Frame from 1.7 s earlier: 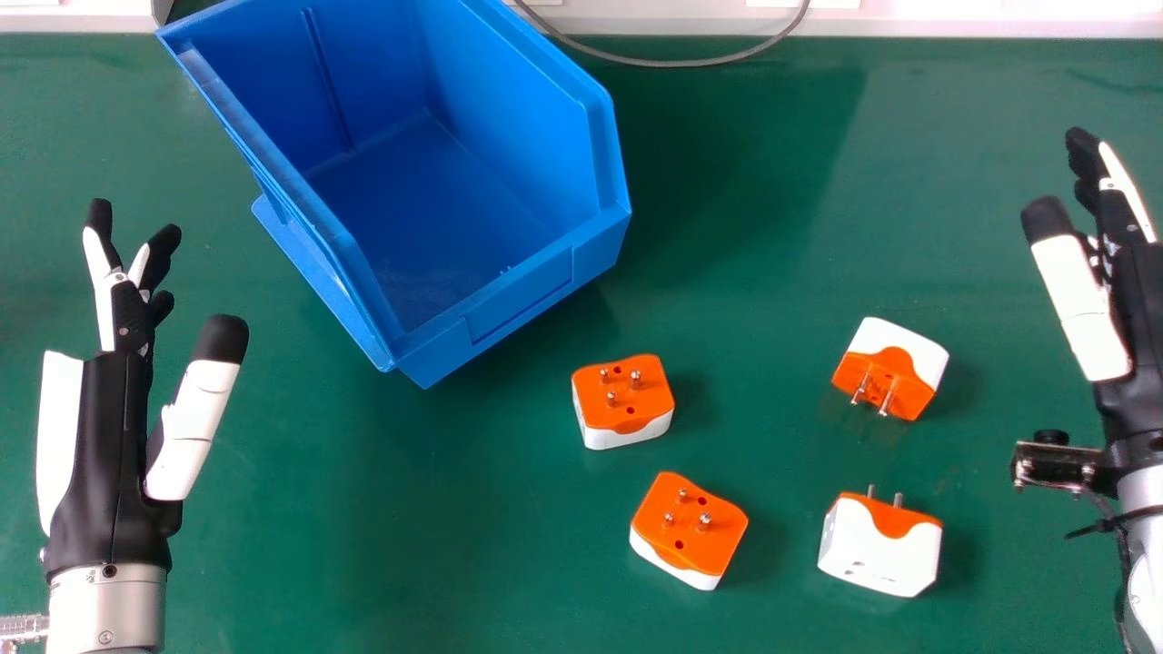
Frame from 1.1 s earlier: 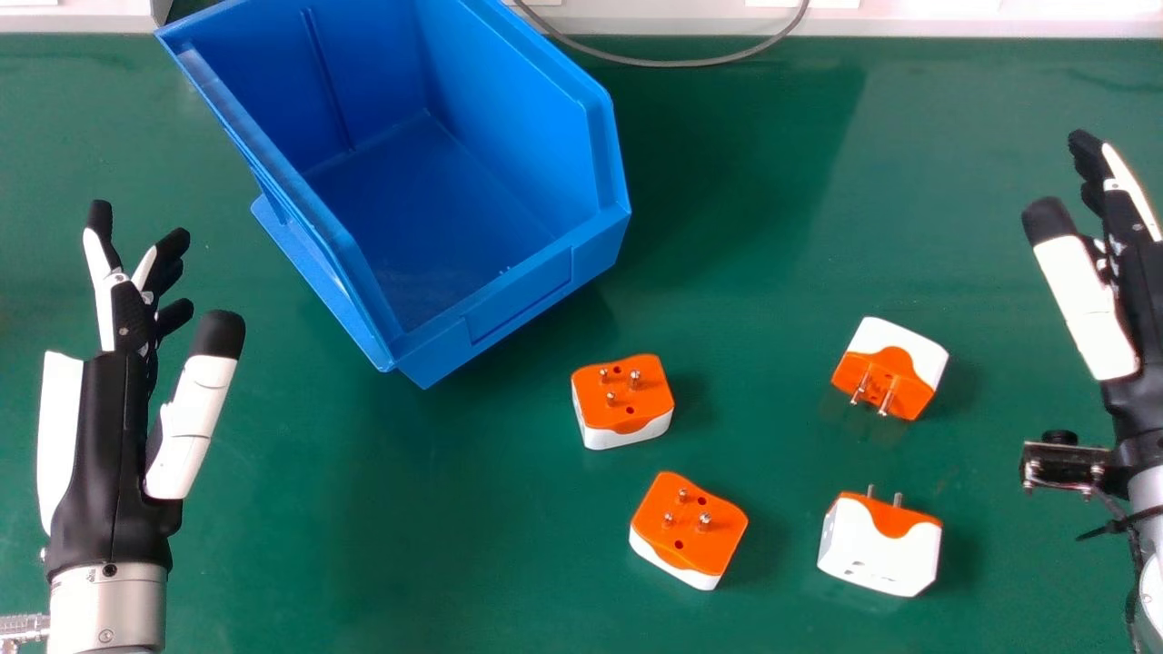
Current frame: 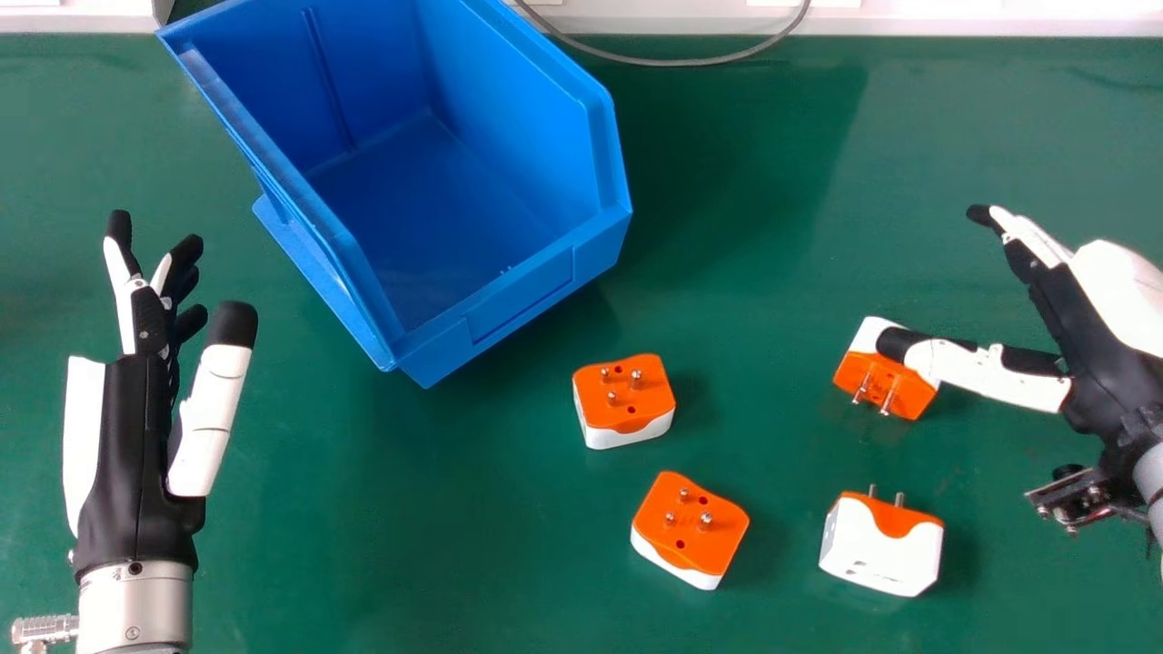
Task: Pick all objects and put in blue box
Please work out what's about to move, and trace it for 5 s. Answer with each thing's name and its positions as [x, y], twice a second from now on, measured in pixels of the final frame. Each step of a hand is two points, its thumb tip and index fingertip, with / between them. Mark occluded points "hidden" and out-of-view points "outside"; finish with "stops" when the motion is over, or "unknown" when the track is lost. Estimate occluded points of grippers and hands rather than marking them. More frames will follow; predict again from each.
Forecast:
left robot hand: [236, 312]/[120, 218] [231, 309]/[120, 220] [225, 306]/[117, 221] [224, 302]/[113, 216] [228, 298]/[114, 213] [230, 296]/[116, 210] [233, 290]/[117, 206] [234, 285]/[118, 202] stops
right robot hand: [885, 340]/[972, 213] [866, 368]/[939, 234] [859, 403]/[918, 265] [867, 431]/[911, 297] [865, 429]/[904, 299] [861, 427]/[899, 297] [853, 422]/[897, 296] [851, 417]/[895, 299] [872, 423]/[880, 309] [892, 433]/[879, 318] [903, 443]/[892, 323]

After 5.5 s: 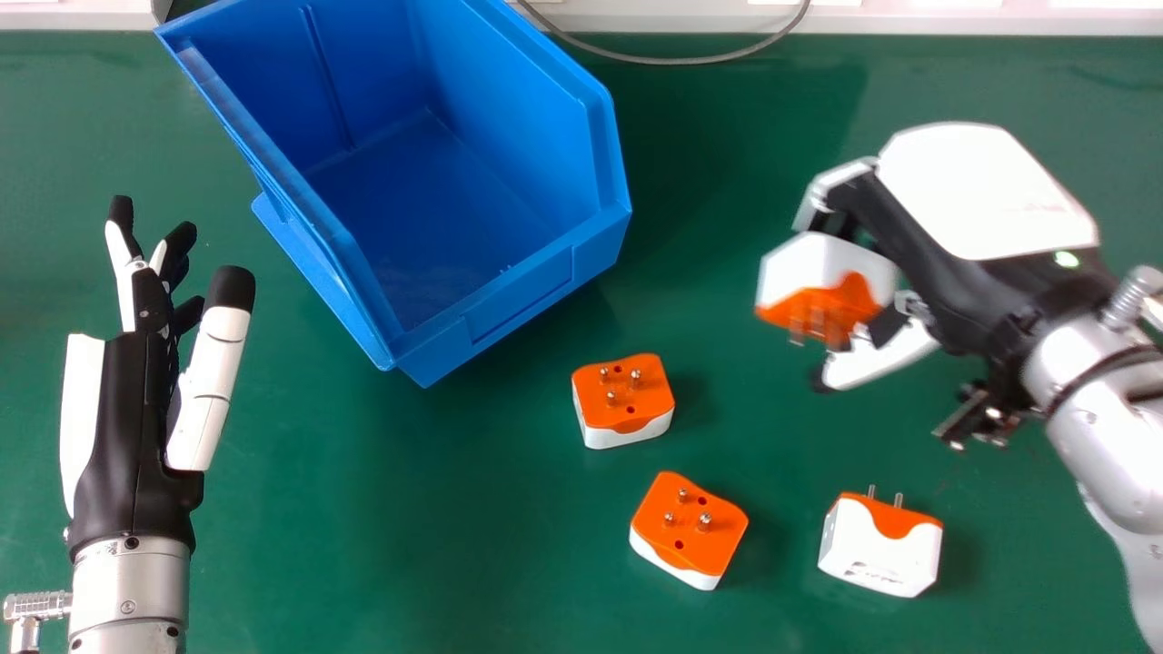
orange and white plug adapter: [825, 291] [665, 257] [544, 194] [452, 130] [401, 113] [373, 113] [415, 157] [433, 174] stops
left robot hand: [234, 276]/[122, 203] [241, 275]/[125, 202] [249, 274]/[129, 201] [259, 274]/[133, 199] [274, 274]/[144, 197] [289, 273]/[156, 194] [286, 271]/[155, 192] [279, 271]/[150, 194] [275, 275]/[148, 203] [266, 273]/[142, 203] [250, 266]/[130, 197]
right robot hand: [818, 381]/[809, 245] [671, 351]/[646, 206] [561, 286]/[525, 144] [478, 220]/[435, 81] [430, 200]/[385, 64] [402, 198]/[356, 65] [390, 193]/[329, 19] [379, 169]/[329, 0] [439, 182]/[427, 0] [572, 293]/[582, 82] [721, 448]/[741, 219]

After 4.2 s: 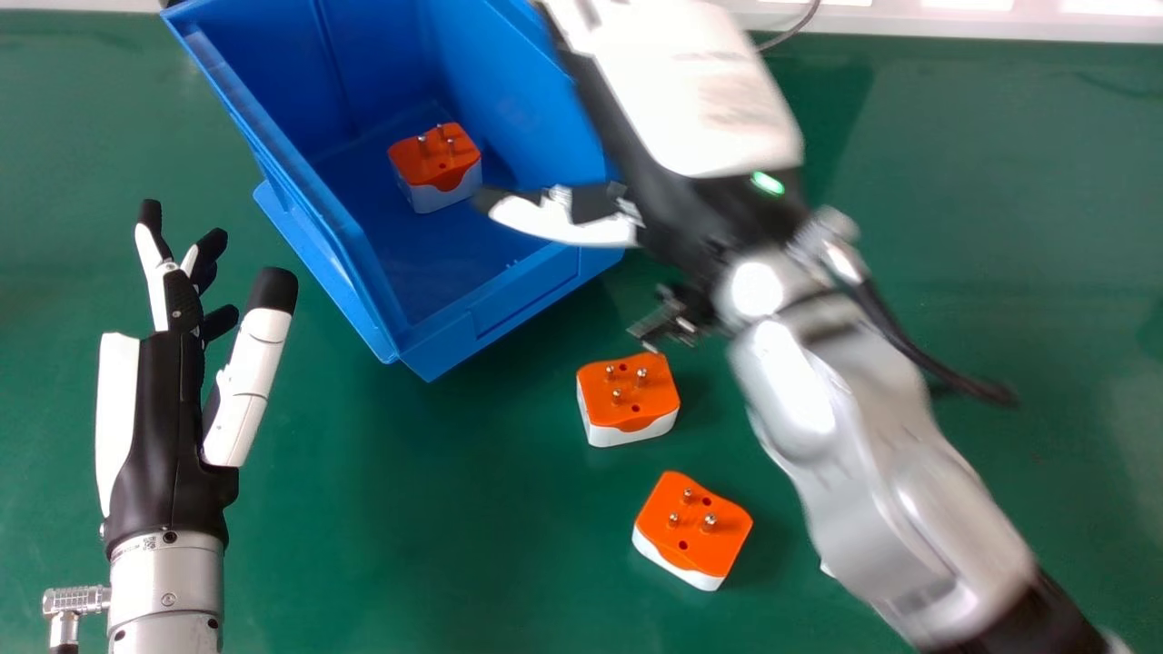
left robot hand: [276, 278]/[149, 207] [260, 270]/[137, 201] [243, 263]/[125, 195] [233, 259]/[118, 191] [225, 258]/[110, 191] [222, 255]/[108, 187] [218, 250]/[107, 184] [213, 245]/[103, 182] [211, 242]/[102, 179] [213, 236]/[101, 174] [212, 227]/[100, 166]
right robot hand: [482, 200]/[487, 0] [631, 355]/[646, 137] [781, 510]/[805, 274] [845, 596]/[857, 370] [848, 609]/[846, 403] [857, 619]/[848, 429] [864, 625]/[847, 450] [866, 622]/[840, 462] [862, 606]/[836, 461] [873, 581]/[846, 471] [881, 589]/[857, 486]

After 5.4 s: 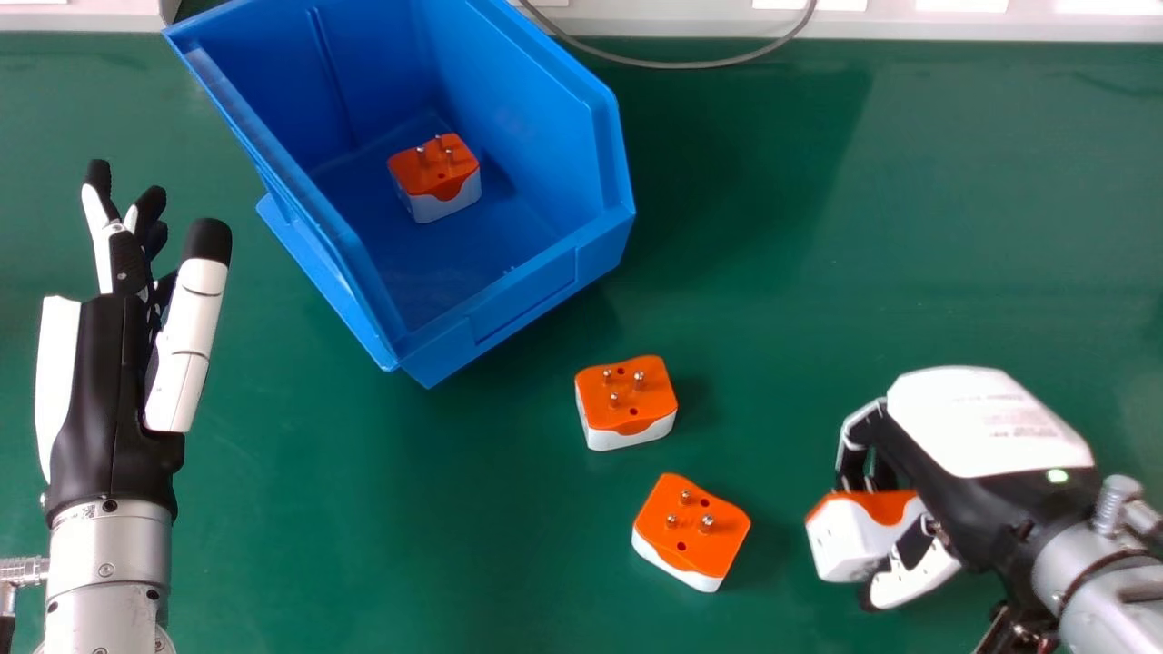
orange and white plug adapter: [869, 534] [741, 457] [614, 380] [553, 409] [508, 464] [463, 520] stops
orange and white plug adapter: [623, 401] [632, 401] [640, 401] [645, 401] stops
left robot hand: [211, 229]/[98, 167] [214, 230]/[101, 167] [217, 231]/[103, 167] [218, 233]/[104, 170] [218, 237]/[104, 173] [218, 240]/[104, 176] [222, 257]/[107, 191] [222, 264]/[105, 196] [219, 260]/[102, 191] [214, 254]/[100, 185] [213, 251]/[97, 183]
right robot hand: [867, 600]/[849, 489] [745, 457]/[723, 343] [622, 315]/[598, 196] [578, 266]/[556, 145] [552, 239]/[536, 117] [527, 213]/[516, 89] [634, 354]/[640, 225] [670, 538]/[703, 327] [664, 624]/[712, 368] [665, 652]/[714, 416] [664, 651]/[706, 443]

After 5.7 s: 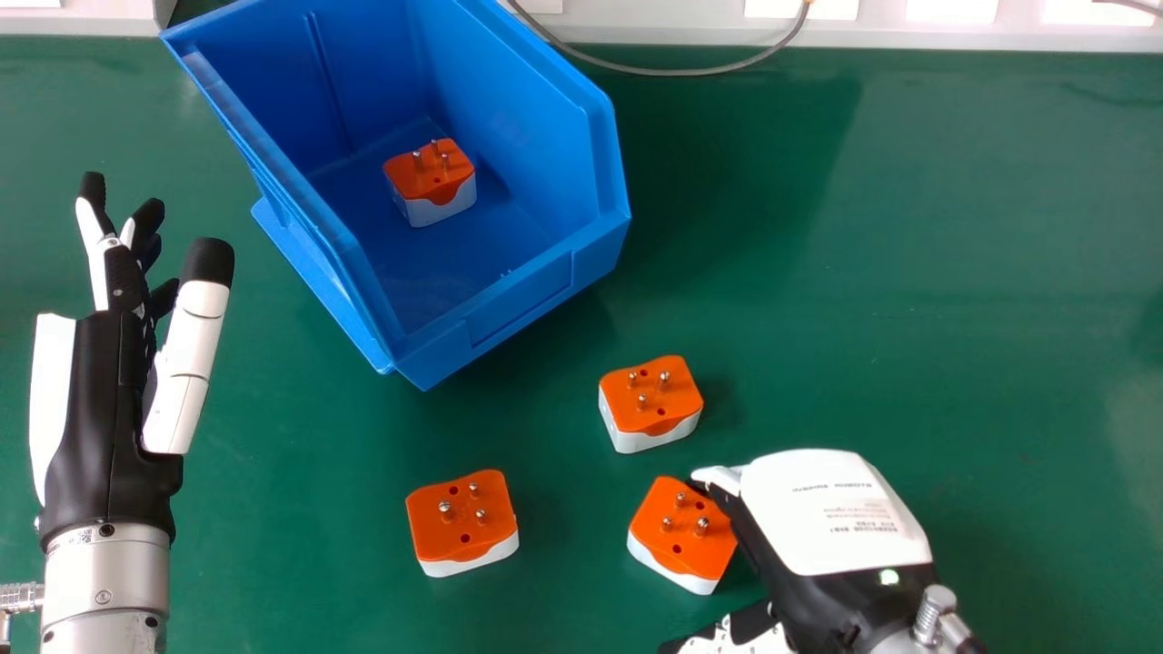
orange and white plug adapter: [689, 530] [689, 530] [689, 530] [685, 527] [696, 516] [704, 528] [714, 554] [726, 554] [696, 478] [616, 307] [518, 121]
right robot hand: [661, 650]/[694, 481] [661, 627]/[689, 467] [656, 598]/[680, 445] [663, 590]/[678, 443] [703, 576]/[701, 461] [720, 586]/[711, 476] [730, 612]/[723, 502] [738, 615]/[734, 500] [703, 540]/[703, 418] [620, 370]/[631, 245] [531, 183]/[542, 57]

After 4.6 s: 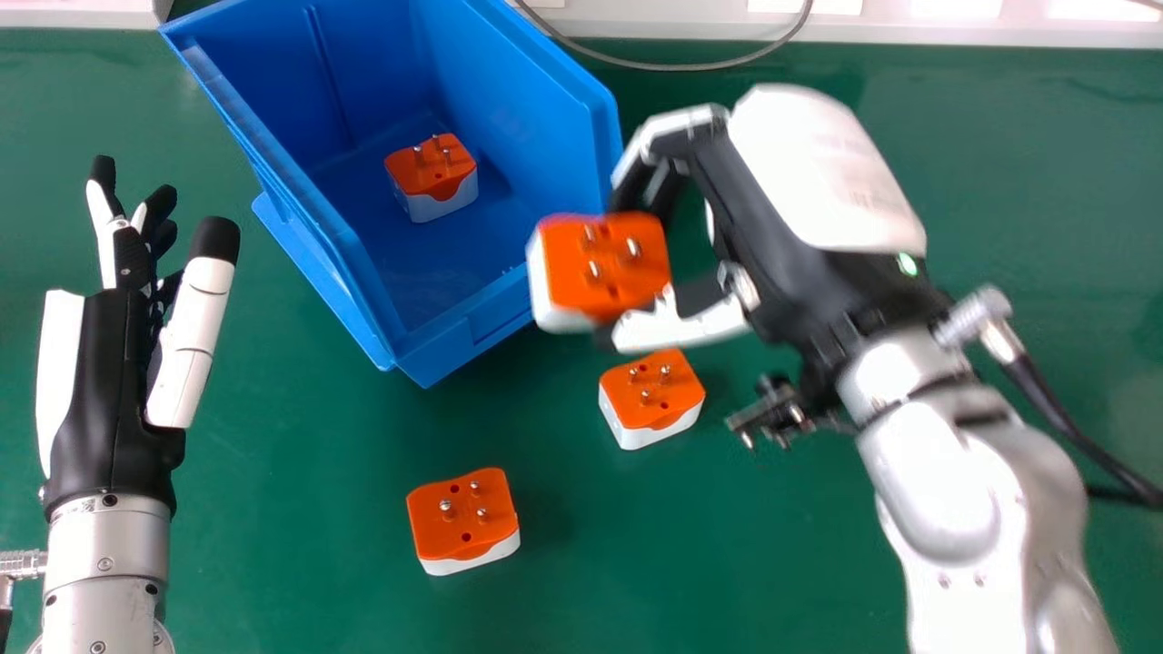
orange and white plug adapter: [431, 176] [431, 176] [434, 172] [434, 159] stops
orange and white plug adapter: [600, 273] [498, 84] [401, 70] [365, 131] [374, 199] [376, 202] stops
left robot hand: [218, 227]/[104, 163] [216, 234]/[104, 171] [219, 244]/[103, 178] [227, 248]/[108, 180] [233, 249]/[111, 178] [227, 248]/[108, 179] [219, 245]/[102, 179] [211, 242]/[96, 178] stops
right robot hand: [603, 336]/[616, 211] [512, 145]/[523, 18] [426, 119]/[443, 6] [390, 133]/[392, 19] [316, 97]/[368, 13] [341, 74]/[422, 0] [480, 193]/[554, 72] [612, 364]/[691, 192] [628, 435]/[693, 269] [622, 460]/[673, 311] [623, 454]/[671, 314]

